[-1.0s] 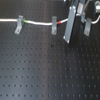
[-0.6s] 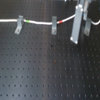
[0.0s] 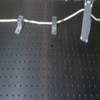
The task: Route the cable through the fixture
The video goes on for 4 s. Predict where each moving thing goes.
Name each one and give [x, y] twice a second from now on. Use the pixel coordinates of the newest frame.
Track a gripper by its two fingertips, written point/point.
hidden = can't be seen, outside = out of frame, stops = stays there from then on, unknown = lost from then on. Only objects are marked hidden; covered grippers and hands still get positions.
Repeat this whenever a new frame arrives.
white cable with colored bands: [53, 23] [54, 22] [53, 22] [53, 22] [53, 22] [53, 24] [53, 24] [52, 24] [52, 25]
robot gripper: [89, 17]/[88, 14] [88, 9]/[88, 7] [85, 8]/[84, 6] [84, 9]/[83, 6] [85, 9]/[84, 6] [83, 11]/[83, 9] [82, 13]/[82, 10] [82, 14]/[81, 12] [81, 16]/[81, 13]

